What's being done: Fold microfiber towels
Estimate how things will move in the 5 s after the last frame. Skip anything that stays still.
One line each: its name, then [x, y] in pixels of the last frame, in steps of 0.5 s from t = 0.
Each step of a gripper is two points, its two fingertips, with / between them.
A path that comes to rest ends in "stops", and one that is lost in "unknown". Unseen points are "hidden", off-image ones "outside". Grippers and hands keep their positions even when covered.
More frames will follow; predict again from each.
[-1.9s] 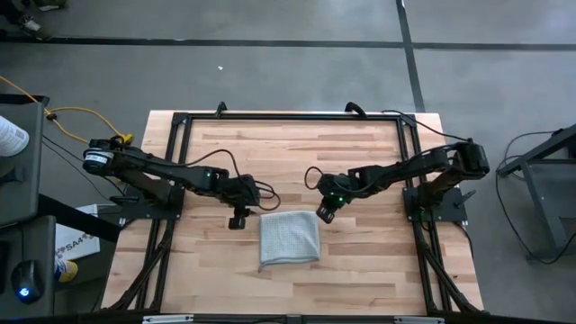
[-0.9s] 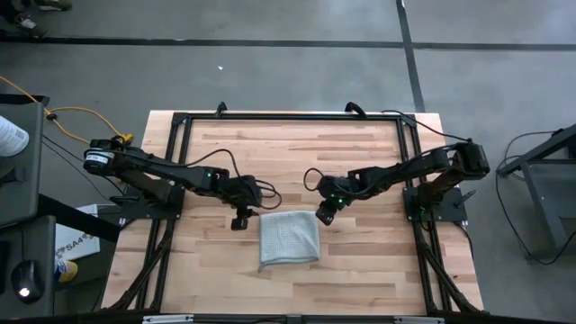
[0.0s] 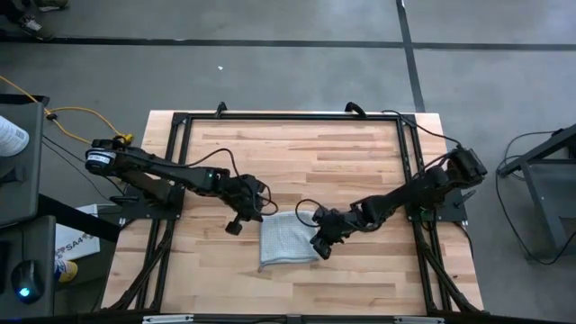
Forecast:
light blue microfiber towel: [289, 238] [289, 238] [289, 238] [289, 237] [289, 235] [291, 230] [295, 222] [297, 218] [299, 216] stops
robot's left gripper: [262, 222]/[262, 222] [266, 228]/[266, 228] [266, 226]/[266, 226] [265, 229]/[265, 229] [264, 233]/[264, 233] [262, 241]/[262, 241] [274, 242]/[274, 242] [283, 246]/[283, 246] [287, 244]/[287, 244] [293, 236]/[293, 236] [293, 234]/[293, 234]
robot's right gripper: [311, 242]/[311, 242] [307, 248]/[307, 248] [310, 255]/[310, 255] [311, 249]/[311, 249] [310, 234]/[310, 234] [314, 220]/[314, 220] [313, 206]/[313, 206] [323, 195]/[323, 195] [318, 193]/[318, 193] stops

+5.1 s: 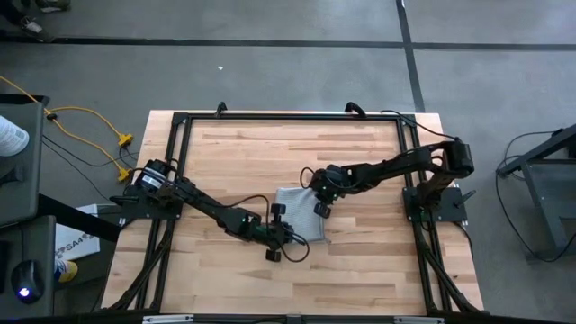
robot's left gripper: [293, 233]/[293, 233] [290, 220]/[290, 220] [284, 202]/[284, 202] [283, 196]/[283, 196] [282, 193]/[282, 193] [278, 205]/[278, 205] [270, 230]/[269, 234] [270, 229]/[268, 236] [269, 231]/[267, 238] [270, 232]/[267, 240] [276, 206]/[275, 214]
robot's right gripper: [316, 196]/[316, 195] [315, 196]/[315, 196] [316, 209]/[316, 209] [317, 222]/[317, 222] [317, 223]/[318, 223] [317, 227]/[317, 227] [319, 235]/[319, 235] [318, 238]/[318, 238] [319, 242]/[319, 242] [312, 240]/[312, 240] [312, 223]/[312, 223]

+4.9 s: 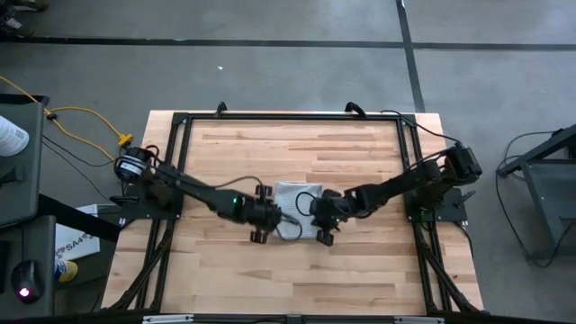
robot's left gripper: [275, 210]/[274, 218] [275, 194]/[275, 202] [273, 181]/[273, 188] [272, 179]/[271, 186] [271, 183]/[270, 189] [272, 187]/[270, 192] [272, 186]/[270, 190] [271, 186]/[270, 191] [273, 184]/[272, 189] [273, 183]/[272, 188] [278, 179]/[277, 185]
robot's right gripper: [312, 223]/[312, 223] [311, 209]/[311, 208] [315, 185]/[315, 184] [321, 183]/[325, 177] [321, 181]/[327, 176] [318, 188]/[324, 183] [318, 184]/[323, 179] [311, 190]/[317, 187] [314, 193]/[318, 190] [320, 190]/[321, 189] [320, 189]/[320, 189]

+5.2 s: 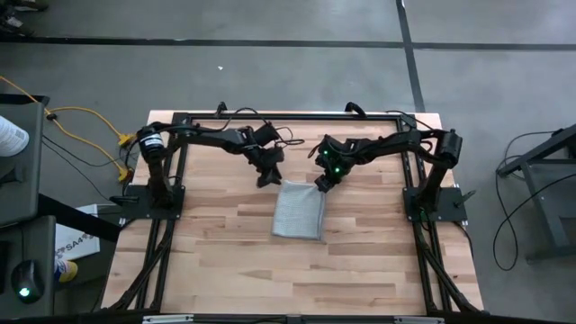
light blue microfiber towel: [300, 211] [299, 212] [299, 212] [298, 212] [298, 212] [298, 213] [296, 214] [296, 215] [294, 217] [292, 219] [292, 222]
robot's left gripper: [281, 179]/[280, 184] [284, 183]/[284, 187] [281, 180]/[282, 185] [282, 182]/[283, 190] [281, 181]/[284, 188] [281, 182]/[285, 190] [283, 187]/[285, 191] [283, 191]/[283, 191] [281, 191]/[281, 191] [278, 194]/[278, 194] [277, 195]/[277, 195]
robot's right gripper: [319, 190]/[320, 190] [318, 192]/[318, 192] [318, 192]/[318, 192] [318, 193]/[318, 192] [318, 192]/[318, 192] [317, 194]/[317, 194] [316, 195]/[316, 195] [316, 194]/[316, 194] [316, 197]/[316, 197] [315, 195]/[315, 195] [316, 202]/[316, 202]

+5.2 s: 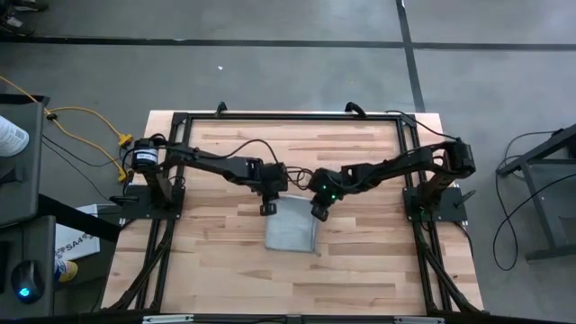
light blue microfiber towel: [292, 223] [291, 228] [290, 234] [290, 238] [291, 240] [291, 241] [290, 241] [289, 243] [290, 245] [291, 248] [291, 250]
robot's left gripper: [276, 195]/[276, 195] [275, 199]/[275, 199] [273, 207]/[273, 207] [271, 220]/[271, 220] [271, 228]/[271, 228] [271, 233]/[271, 233] [274, 236]/[274, 236] [272, 242]/[272, 242] [272, 247]/[272, 247] [273, 253]/[273, 253] [275, 256]/[275, 256]
robot's right gripper: [315, 203]/[315, 203] [314, 209]/[314, 209] [312, 218]/[312, 218] [311, 231]/[311, 231] [311, 239]/[311, 239] [311, 244]/[311, 244] [313, 246]/[313, 246] [310, 250]/[310, 250] [310, 253]/[309, 253] stops

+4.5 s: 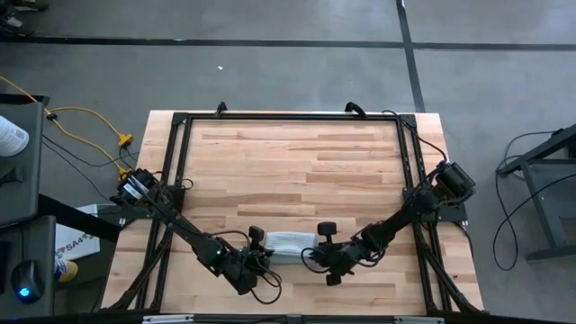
light blue microfiber towel: [291, 248] [291, 250] [292, 252] [292, 255] [294, 259] stops
robot's left gripper: [273, 253]/[273, 253] [275, 256]/[275, 256] [275, 263]/[275, 263] [276, 268]/[276, 269] [279, 274]/[279, 275] [281, 279]/[280, 281] [287, 278]/[282, 289] [291, 278]/[285, 290] [291, 275]/[286, 287] [284, 264]/[280, 277] [285, 269]/[281, 281]
robot's right gripper: [310, 257]/[310, 257] [309, 257]/[309, 257] [312, 258]/[312, 257] [313, 260]/[313, 259] [315, 263]/[314, 261] [316, 265]/[315, 259] [318, 269]/[317, 259] [324, 271]/[323, 261] [321, 271]/[319, 261] [316, 266]/[315, 256] [316, 267]/[314, 257]

